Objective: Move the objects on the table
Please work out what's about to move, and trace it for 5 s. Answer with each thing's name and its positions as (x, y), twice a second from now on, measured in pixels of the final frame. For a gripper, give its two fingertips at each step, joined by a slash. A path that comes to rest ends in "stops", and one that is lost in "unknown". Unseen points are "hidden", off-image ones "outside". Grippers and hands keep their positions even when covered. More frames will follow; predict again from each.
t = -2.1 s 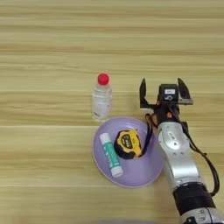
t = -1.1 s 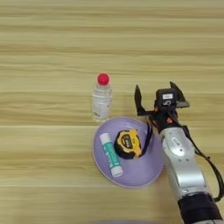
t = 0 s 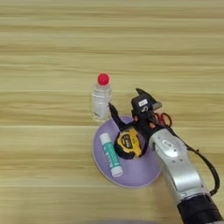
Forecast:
clear bottle with red cap: (102, 99) (102, 99) (102, 99) (102, 99) (102, 99) (102, 99) (102, 99) (102, 99) (102, 98) (104, 95) (113, 84)
black robot gripper: (109, 103)/(136, 88) (103, 103)/(128, 88) (96, 104)/(120, 88) (94, 102)/(117, 87) (92, 101)/(115, 85) (89, 100)/(112, 85) (88, 99)/(110, 84) (91, 96)/(109, 86) (93, 95)/(110, 86) (95, 91)/(112, 83) (104, 80)/(124, 72)

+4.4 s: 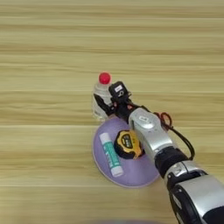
clear bottle with red cap: (103, 98) (107, 85) (137, 80) (168, 83) (199, 98) (202, 112) (200, 118) (199, 119) (199, 119) (200, 119) (202, 120)
black robot gripper: (94, 94)/(111, 85) (98, 82)/(117, 73) (129, 75)/(149, 70) (160, 76)/(181, 74) (190, 91)/(213, 90) (194, 104)/(216, 103) (191, 111)/(213, 109) (191, 111)/(213, 109) (191, 110)/(213, 109) (191, 110)/(215, 109) (187, 113)/(220, 110)

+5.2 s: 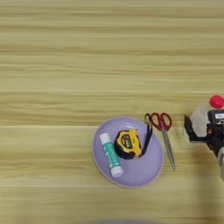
yellow and black tape measure: (128, 144) (128, 144) (128, 144) (128, 144) (128, 144) (128, 144) (128, 144) (128, 145) (128, 145) (128, 142) (127, 139)
black robot gripper: (185, 114)/(222, 111) (187, 120)/(222, 117) (182, 131)/(219, 126) (177, 142)/(213, 136) (166, 151)/(202, 142) (141, 144)/(173, 133) (124, 138)/(153, 124) (120, 140)/(148, 125) (117, 142)/(143, 126) (115, 144)/(141, 128) (114, 146)/(141, 130)

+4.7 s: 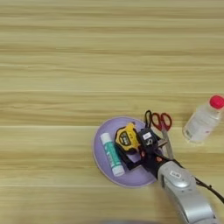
yellow and black tape measure: (128, 139) (126, 139) (128, 138) (130, 138) (131, 138) (131, 137) (131, 136) (132, 135) (130, 131) (114, 118) (96, 110)
purple plate: (129, 152) (129, 152) (132, 151) (133, 150) (134, 150) (135, 150) stops
green and white glue stick: (112, 154) (113, 154) (114, 153) (116, 153) (116, 152) (116, 152) (117, 152) stops
black robot gripper: (115, 145)/(141, 128) (114, 147)/(141, 131) (116, 146)/(139, 133) (117, 145)/(139, 133) (120, 144)/(139, 133) (122, 141)/(139, 132) (123, 137)/(138, 130) (124, 135)/(139, 128) (122, 131)/(137, 124) (106, 119)/(121, 111) (88, 111)/(102, 102)

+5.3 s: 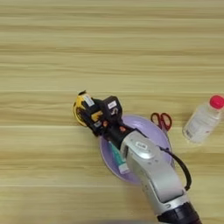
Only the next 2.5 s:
yellow and black tape measure: (88, 110) (85, 117) (82, 125) (81, 126) (80, 127) (79, 128)
black robot gripper: (79, 111)/(93, 101) (78, 119)/(91, 110) (77, 128)/(89, 118) (75, 128)/(87, 118) (72, 127)/(87, 114) (68, 124)/(87, 109)

